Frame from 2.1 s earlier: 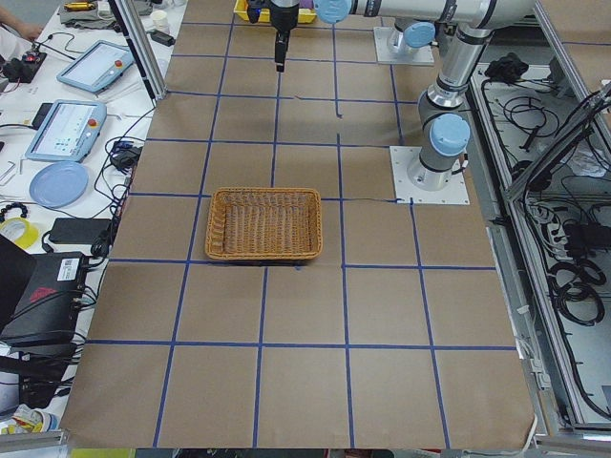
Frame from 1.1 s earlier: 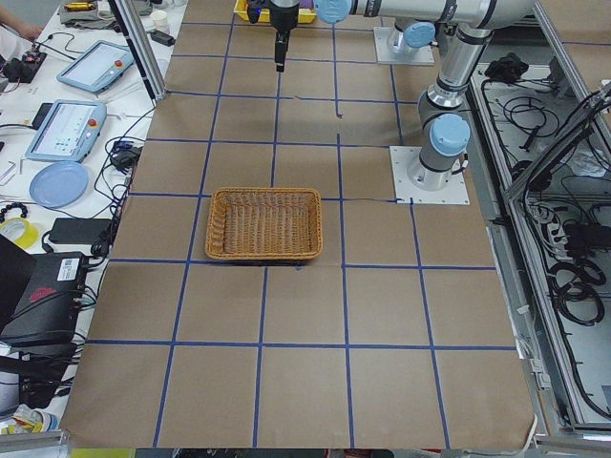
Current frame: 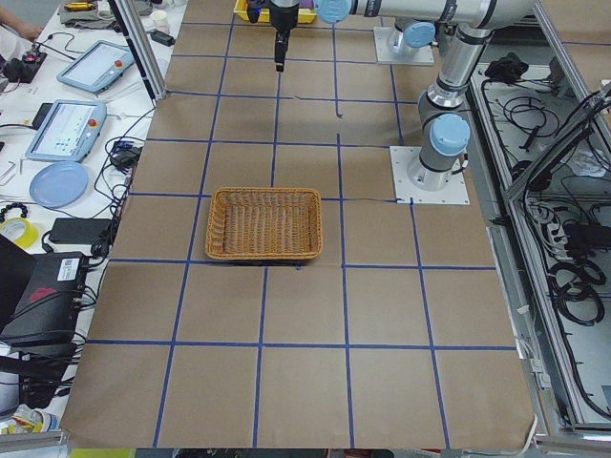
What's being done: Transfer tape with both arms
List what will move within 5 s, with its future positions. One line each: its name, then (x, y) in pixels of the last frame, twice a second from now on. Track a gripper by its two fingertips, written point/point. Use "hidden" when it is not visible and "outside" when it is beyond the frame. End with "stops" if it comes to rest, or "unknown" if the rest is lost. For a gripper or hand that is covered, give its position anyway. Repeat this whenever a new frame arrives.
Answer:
robot's right gripper: outside outside outside outside outside outside outside (279, 4)/(274, 0) (279, 5)/(278, 4) outside (265, 5)/(264, 3)

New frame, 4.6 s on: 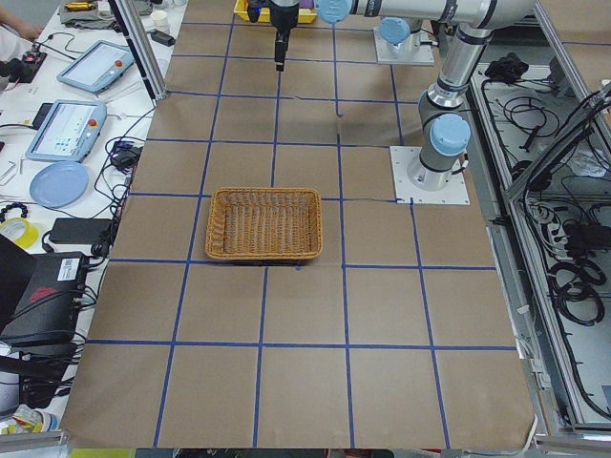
yellow tape roll: hidden hidden (242, 60) (239, 66) (234, 78) (229, 90) stops
robot's left gripper: (280, 71)/(284, 53) (280, 72)/(284, 53) (280, 72)/(284, 53) (280, 72)/(283, 53) (280, 72)/(283, 53) (280, 72)/(283, 53) (267, 74)/(271, 56) (248, 82)/(252, 63) (232, 82)/(232, 65) (229, 93)/(230, 76) (229, 98)/(231, 83)
robot's right gripper: outside (264, 10)/(263, 8) (248, 59)/(248, 56) (231, 88)/(232, 86) (230, 98)/(232, 94) (230, 84)/(234, 74) (263, 41)/(264, 29) (300, 8)/outside outside outside outside

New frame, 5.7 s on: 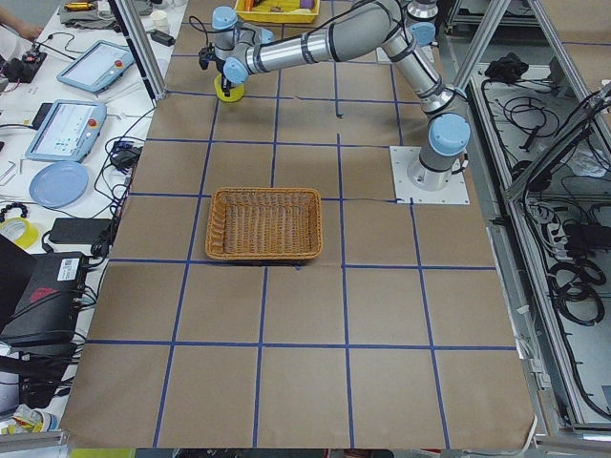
yellow tape roll: (229, 88) (221, 90) (231, 128) (242, 170) (254, 212) (256, 220) stops
robot's left gripper: (228, 96)/(228, 92) (220, 101)/(220, 97) (227, 134)/(229, 129) (248, 194)/(250, 189) (247, 231)/(250, 225) (247, 233)/(251, 223) (235, 187)/(249, 166) (260, 112)/(266, 91) (291, 76)/(292, 56) (288, 71)/(289, 53) (278, 65)/(279, 48)

